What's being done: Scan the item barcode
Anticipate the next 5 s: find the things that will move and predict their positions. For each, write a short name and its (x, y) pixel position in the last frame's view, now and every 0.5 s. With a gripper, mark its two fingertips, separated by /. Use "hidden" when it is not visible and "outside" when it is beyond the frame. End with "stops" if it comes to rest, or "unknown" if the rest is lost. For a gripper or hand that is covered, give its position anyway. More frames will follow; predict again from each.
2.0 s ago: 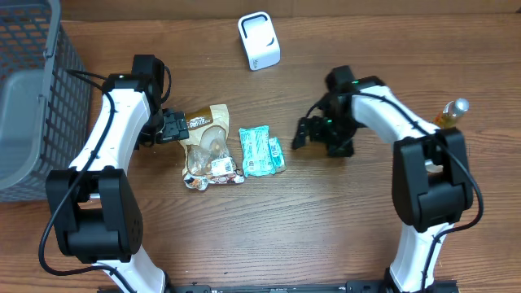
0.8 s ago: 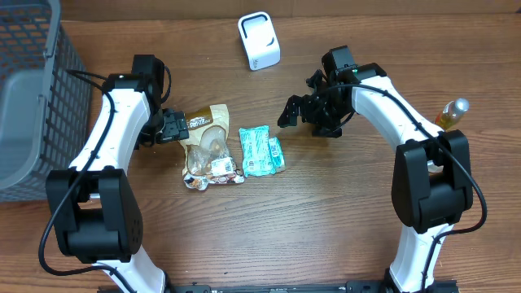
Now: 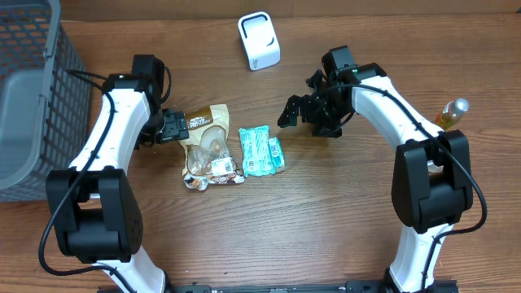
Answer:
small teal tissue pack: (276, 155) (276, 155) (276, 155) (276, 155) (276, 155) (276, 155) (278, 154) (291, 149) (300, 142) (304, 143) (306, 143)
robot's right gripper: (282, 125)/(312, 133) (282, 125)/(312, 133) (280, 119)/(309, 126) (275, 143)/(289, 144) (278, 151)/(293, 149) (277, 152)/(290, 151) (276, 154)/(288, 153) (286, 156)/(286, 156) (300, 139)/(300, 139) (308, 136)/(308, 136) (301, 137)/(316, 135)

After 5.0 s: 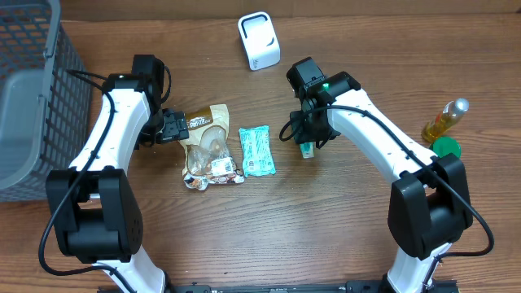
small teal tissue pack: (306, 143) (306, 143) (306, 143) (297, 143) (292, 143) (291, 145) (291, 145) (292, 146) stops
robot's right gripper: (301, 138)/(316, 135) (318, 128)/(318, 128) (320, 138)/(320, 138) (297, 147)/(303, 146) (294, 141)/(297, 141) (289, 150)/(296, 149) (283, 129)/(292, 128) (287, 138)/(298, 137) (290, 138)/(305, 136) (296, 158)/(309, 157) (293, 151)/(312, 149)

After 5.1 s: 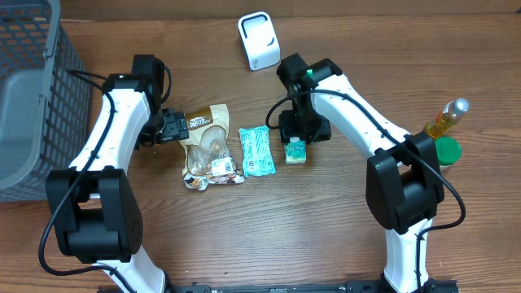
small teal tissue pack: (295, 149) (295, 149) (295, 149) (295, 149) (295, 149) (295, 149) (291, 150) (283, 153) (282, 155) (285, 151) (301, 137)
robot's right gripper: (288, 143)/(314, 141) (311, 135)/(329, 136) (300, 144)/(315, 145) (300, 146)/(311, 147) (301, 146)/(306, 147) (300, 148)/(306, 148) (302, 149)/(302, 149) (290, 150)/(290, 150) (289, 153)/(289, 153) (289, 148)/(289, 148) (317, 129)/(317, 129)

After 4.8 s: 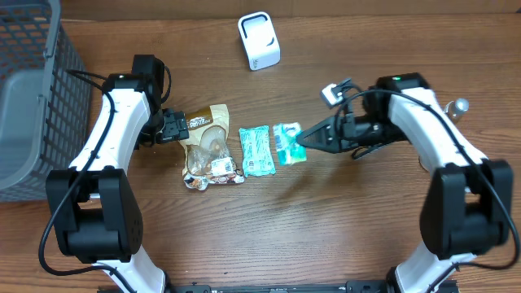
small teal tissue pack: (290, 144) (317, 126) (305, 134) (294, 143) (294, 151) (300, 131) (300, 100) (275, 52) (255, 13) hidden (252, 119)
robot's right gripper: (300, 139)/(300, 139) (327, 125)/(327, 125) (320, 130)/(320, 130) (304, 140)/(304, 140) (304, 146)/(304, 146) (310, 126)/(310, 126) (314, 100)/(314, 100) (292, 40)/(292, 40) (267, 16)/(267, 16) (249, 14)/(249, 14) (267, 22)/(267, 22)

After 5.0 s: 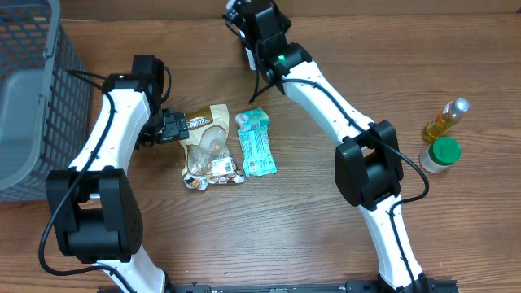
small teal tissue pack: (252, 119) (255, 117) (255, 117) (277, 117) (306, 122) (317, 125) stops
robot's right gripper: (267, 22)/(267, 22) (281, 93)/(287, 90) (255, 108)/(267, 104) (273, 114)/(282, 111) (323, 114)/(338, 113) (320, 118)/(337, 119) (344, 97)/(344, 97) (336, 113)/(336, 113) (333, 116)/(333, 116) (327, 119)/(328, 119) (326, 101)/(327, 101)

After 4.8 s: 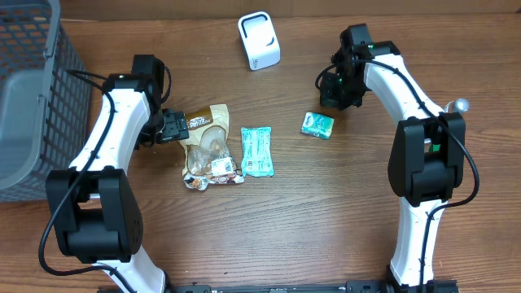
small teal tissue pack: (317, 125) (317, 126) (316, 128) (313, 131) (313, 131) (313, 131) (313, 131) (313, 131) (313, 131) (312, 133) (307, 133)
robot's right gripper: (324, 103)/(325, 104) (329, 112)/(330, 112) (330, 120)/(331, 120) (324, 130)/(325, 130) (319, 116)/(321, 116) (329, 122)/(331, 122) (333, 124)/(335, 124) (333, 123)/(334, 123) (332, 121)/(334, 121) (329, 133)/(330, 133) (315, 138)/(318, 139)

